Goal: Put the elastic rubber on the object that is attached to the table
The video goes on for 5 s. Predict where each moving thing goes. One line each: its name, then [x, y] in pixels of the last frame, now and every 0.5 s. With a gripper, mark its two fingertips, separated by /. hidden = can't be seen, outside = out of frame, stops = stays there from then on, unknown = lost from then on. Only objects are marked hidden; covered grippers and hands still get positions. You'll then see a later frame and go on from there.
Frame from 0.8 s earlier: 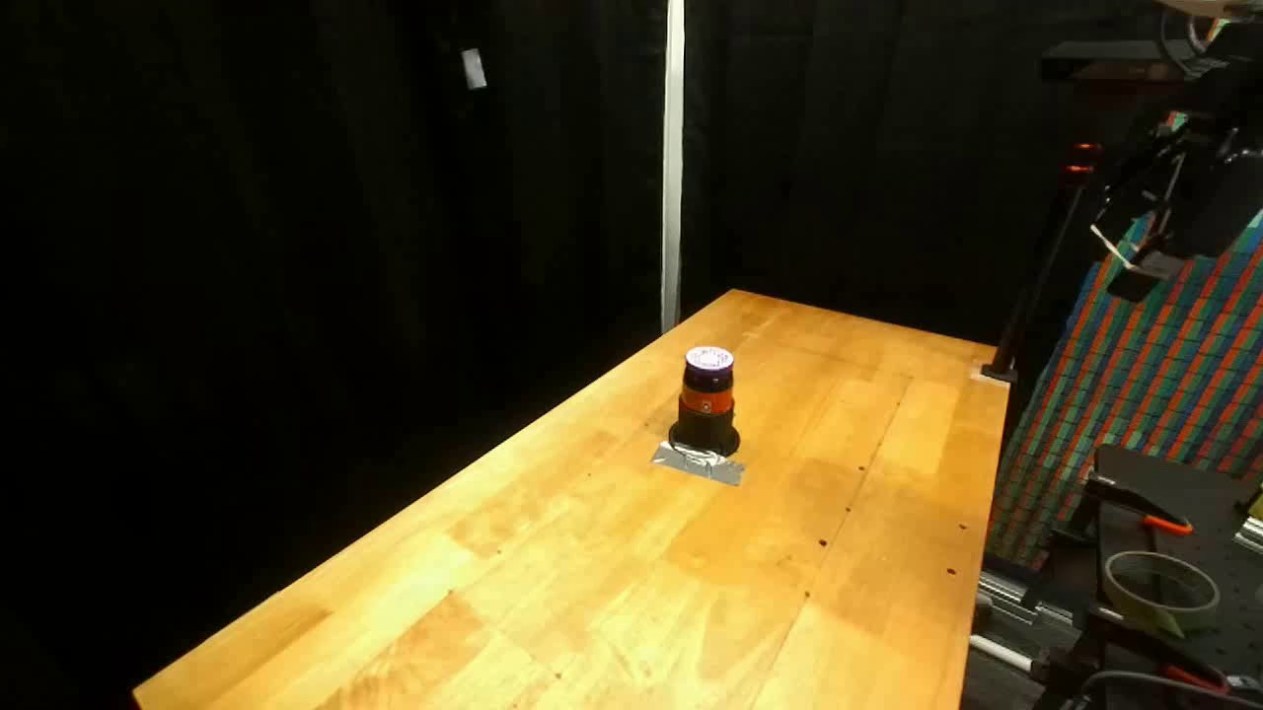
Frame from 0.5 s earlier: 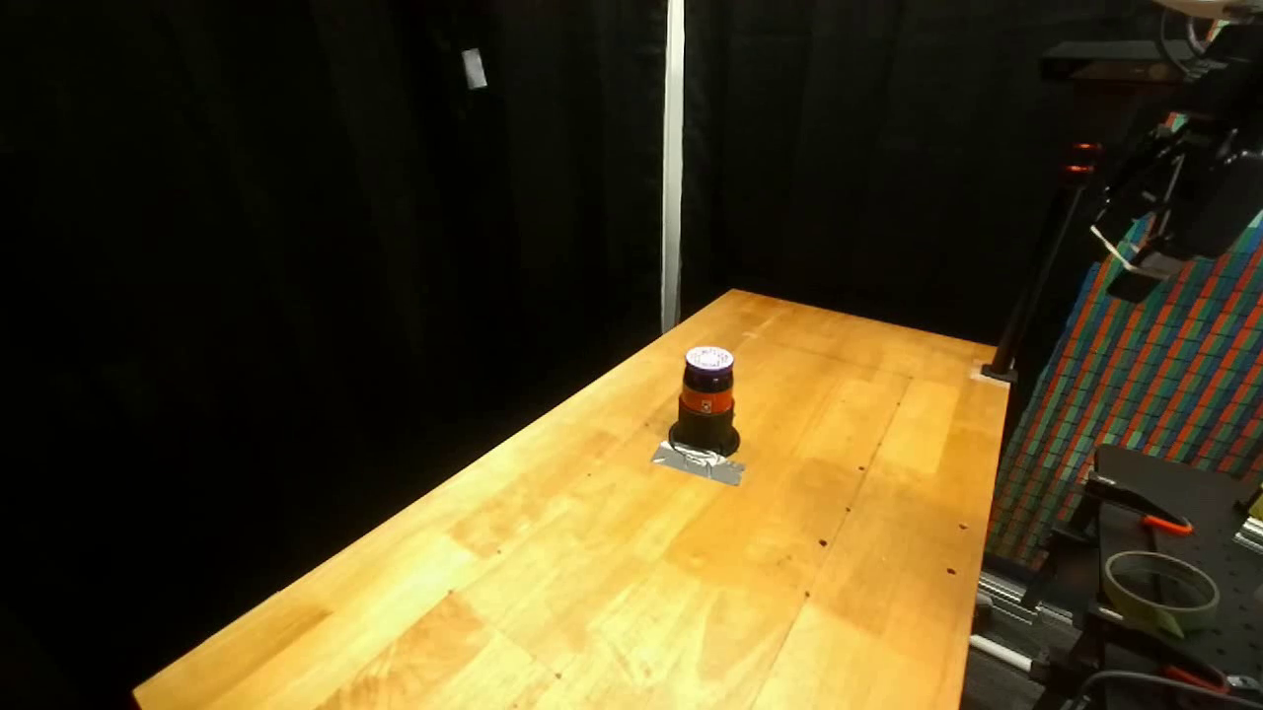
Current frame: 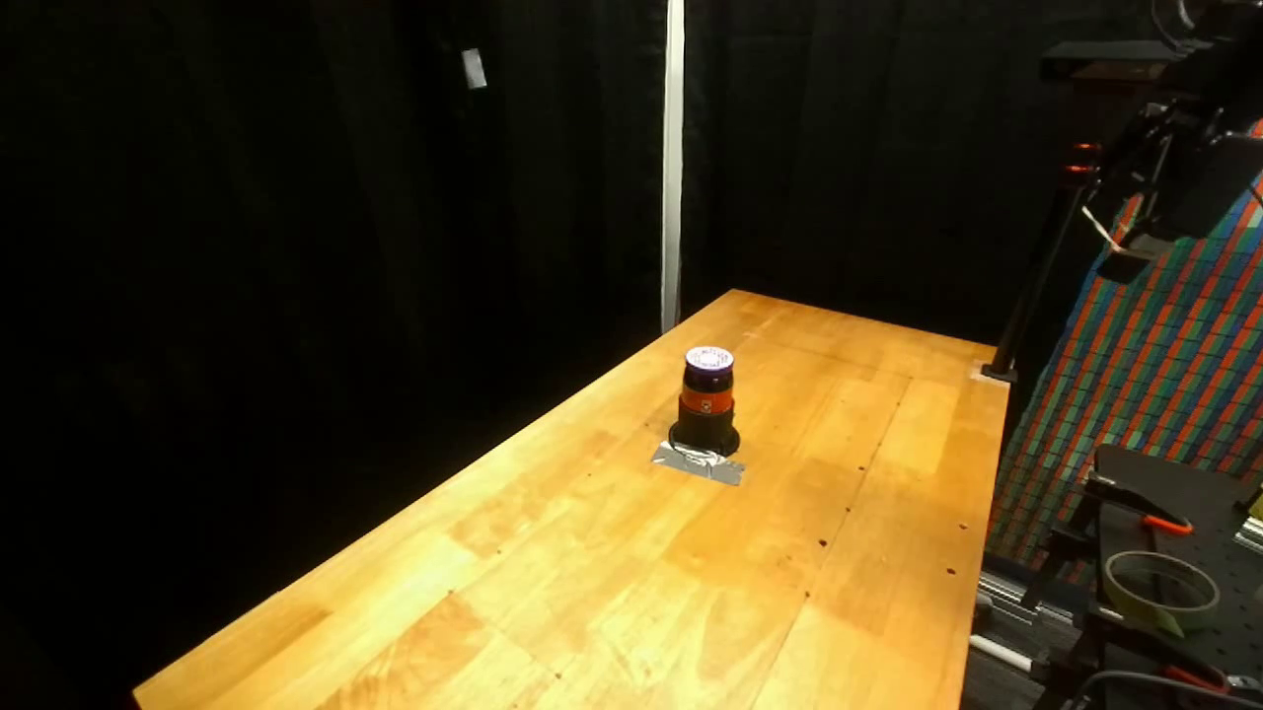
white rubber band: [1105, 233] [972, 259] [839, 285] [713, 312] [692, 340] [691, 357] [697, 366] [704, 373] [711, 379] stops
gripper: [1074, 236]/[1103, 275] [950, 204]/[956, 239] [797, 249]/[784, 283] [723, 294]/[700, 330] [703, 323]/[677, 357] [704, 351]/[675, 382] [711, 355]/[681, 385] [729, 365]/[702, 388] [758, 383]/[735, 402] [764, 396]/[748, 414] [763, 392]/[761, 396]

